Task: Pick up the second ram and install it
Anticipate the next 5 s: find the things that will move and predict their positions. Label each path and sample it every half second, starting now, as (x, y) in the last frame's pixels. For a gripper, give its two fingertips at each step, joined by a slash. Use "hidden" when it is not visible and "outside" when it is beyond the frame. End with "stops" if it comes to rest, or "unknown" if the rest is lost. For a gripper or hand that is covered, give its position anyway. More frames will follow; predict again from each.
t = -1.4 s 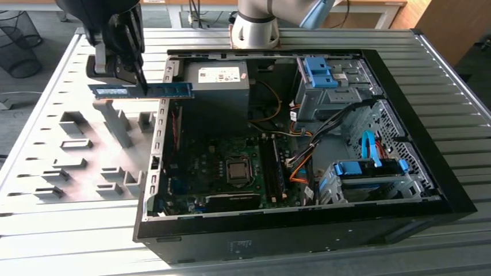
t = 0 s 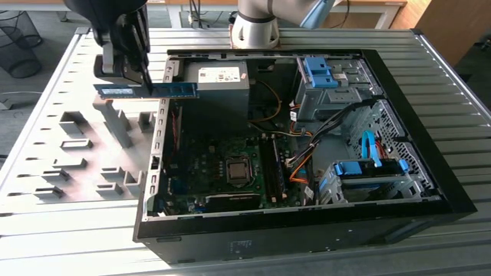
blue RAM stick: (147, 90) (149, 90) (152, 90) (154, 90) (156, 90) (158, 90) (161, 90) (164, 90) (167, 90) (170, 90) (173, 90)
gripper: (147, 99)/(147, 101) (149, 99)/(149, 101) (151, 99)/(151, 101) (154, 99)/(153, 101) (157, 99)/(156, 101) (159, 99)/(159, 101) (162, 99)/(162, 101) (165, 99)/(164, 101) (167, 99)/(167, 101) (170, 99)/(170, 101) (173, 98)/(172, 100)

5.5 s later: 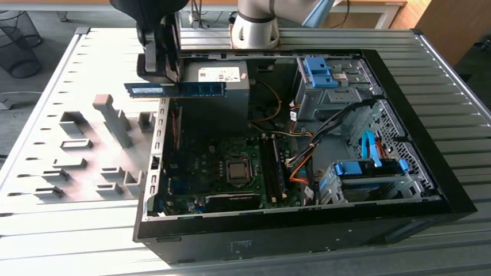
blue RAM stick: (176, 90) (178, 90) (182, 90) (185, 90) (188, 89) (191, 89) (195, 89) (200, 89) (204, 89) (209, 89) (213, 88)
gripper: (176, 98)/(175, 100) (178, 98)/(178, 100) (181, 98)/(181, 100) (184, 98)/(184, 100) (187, 98)/(187, 100) (190, 98)/(190, 100) (193, 98)/(193, 100) (199, 98)/(199, 100) (203, 98)/(203, 100) (208, 97)/(208, 99) (212, 97)/(212, 99)

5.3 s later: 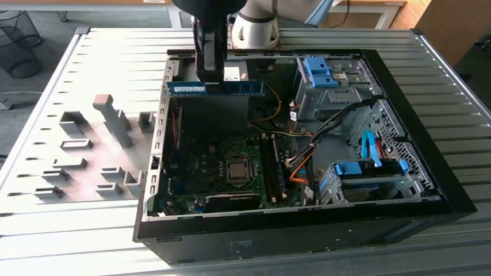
blue RAM stick: (216, 88) (220, 88) (225, 88) (231, 88) (237, 88) (243, 88) (248, 88) (254, 88) (259, 87) stops
gripper: (215, 97)/(215, 99) (219, 97)/(219, 99) (224, 97)/(224, 99) (228, 97)/(228, 99) (234, 97)/(234, 99) (241, 97)/(241, 99) (250, 96)/(250, 98) (254, 96)/(254, 98) stops

